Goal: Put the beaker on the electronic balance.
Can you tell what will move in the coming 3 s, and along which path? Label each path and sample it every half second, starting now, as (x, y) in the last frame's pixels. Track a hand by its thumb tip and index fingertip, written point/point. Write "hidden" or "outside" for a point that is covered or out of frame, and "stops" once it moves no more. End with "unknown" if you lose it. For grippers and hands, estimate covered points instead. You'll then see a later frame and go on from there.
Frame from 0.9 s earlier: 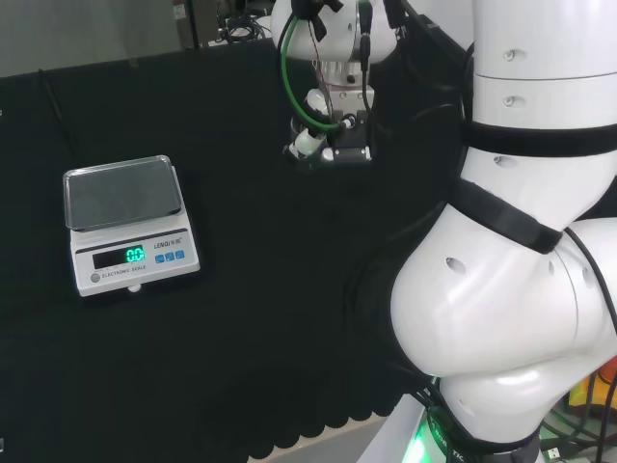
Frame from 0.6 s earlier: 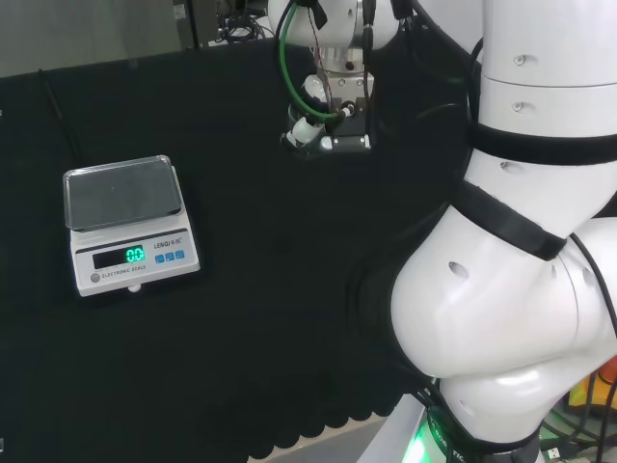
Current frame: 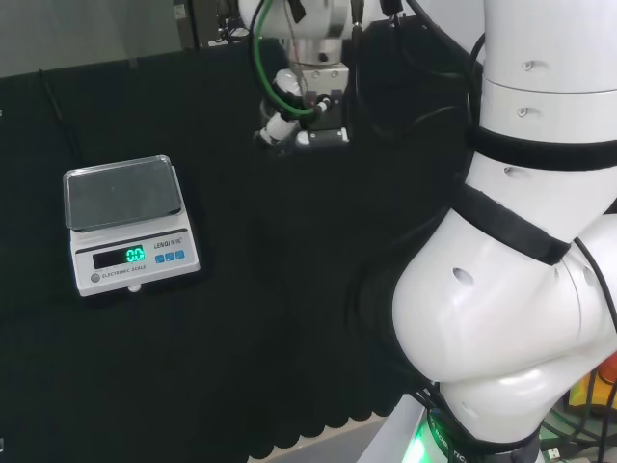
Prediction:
clear glass beaker: (279, 129) (200, 138) (150, 156) (136, 165) (137, 169) stops
five-fingered robot hand: (259, 142)/(267, 98) (183, 151)/(187, 104) (137, 176)/(137, 123) (124, 183)/(124, 129) (126, 183)/(123, 130) (115, 176)/(113, 121) (104, 168)/(103, 111)

